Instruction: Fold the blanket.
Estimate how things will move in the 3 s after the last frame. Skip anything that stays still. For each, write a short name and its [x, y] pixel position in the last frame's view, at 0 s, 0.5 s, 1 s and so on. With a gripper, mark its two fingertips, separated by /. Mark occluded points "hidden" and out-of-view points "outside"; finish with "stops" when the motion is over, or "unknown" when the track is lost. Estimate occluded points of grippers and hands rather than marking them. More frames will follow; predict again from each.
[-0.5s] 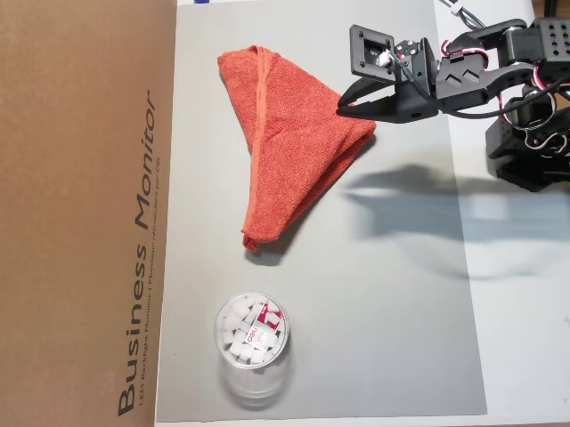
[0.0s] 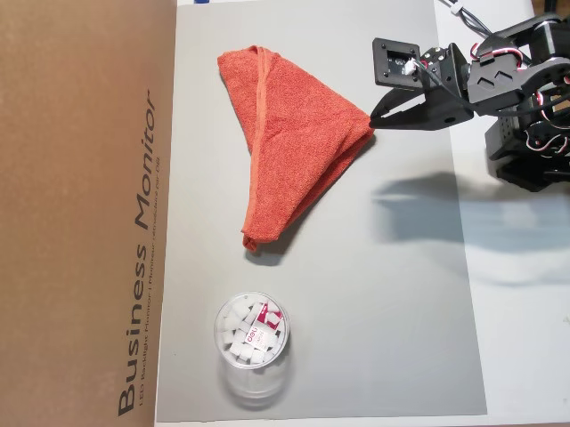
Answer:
gripper: [369, 122]/[369, 122] [386, 130]/[386, 130] [390, 136]/[390, 136] [389, 143]/[389, 143] [389, 149]/[389, 149] [407, 158]/[407, 158] [419, 161]/[419, 161]

